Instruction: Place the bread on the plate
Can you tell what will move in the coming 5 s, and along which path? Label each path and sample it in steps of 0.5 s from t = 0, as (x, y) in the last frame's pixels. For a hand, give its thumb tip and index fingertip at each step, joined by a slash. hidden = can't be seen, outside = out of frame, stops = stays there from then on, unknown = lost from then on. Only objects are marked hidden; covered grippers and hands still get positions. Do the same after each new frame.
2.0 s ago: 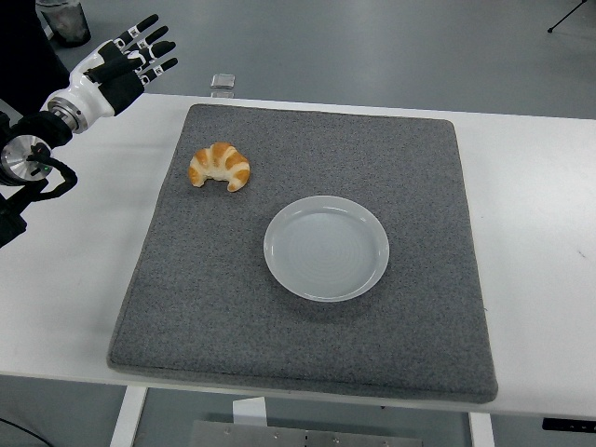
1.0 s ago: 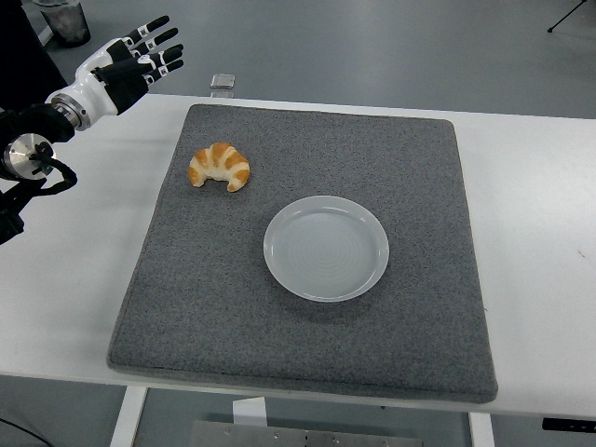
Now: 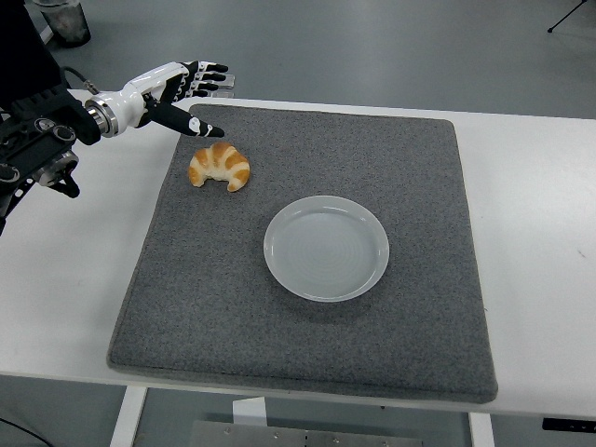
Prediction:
croissant: (220, 166) (220, 166) (220, 166) (220, 166) (220, 166) (220, 165) (221, 161) (222, 144) (217, 94) (246, 71) (307, 99)
black and white robot hand: (223, 133)/(226, 69) (218, 169)/(232, 105) (216, 186)/(235, 122) (220, 185)/(238, 122) (226, 184)/(244, 123) (227, 183)/(246, 129) (229, 178)/(245, 146) (230, 159)/(246, 133) (223, 111)/(244, 84) (250, 91)/(278, 63) (308, 120)/(345, 94)

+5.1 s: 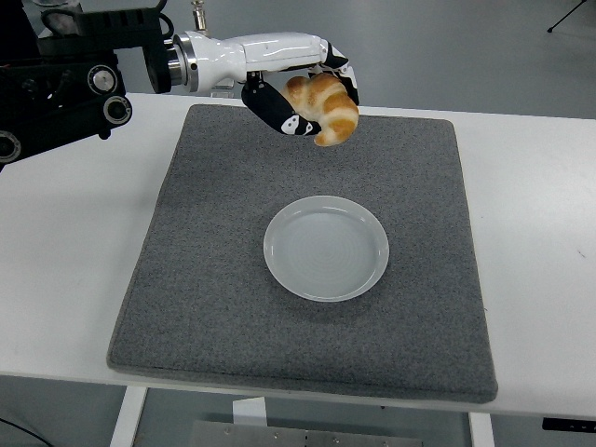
croissant: (319, 108) (329, 142) (316, 192) (328, 221) (329, 232) stops
black and white robot hand: (319, 129)/(358, 102) (330, 161)/(367, 138) (318, 209)/(349, 190) (330, 236)/(359, 217) (331, 247)/(359, 228) (332, 253)/(364, 228) (329, 264)/(380, 218) (331, 229)/(380, 158) (324, 152)/(349, 67) (262, 79)/(263, 15) (234, 48)/(232, 4)

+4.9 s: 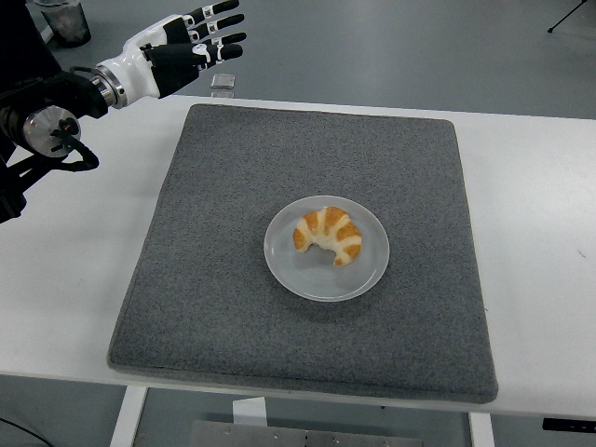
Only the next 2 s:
black and white robot hand: (241, 50)/(237, 3) (209, 38)/(214, 9) (182, 56)/(194, 41) (167, 55)/(175, 40) (155, 54)/(159, 40)

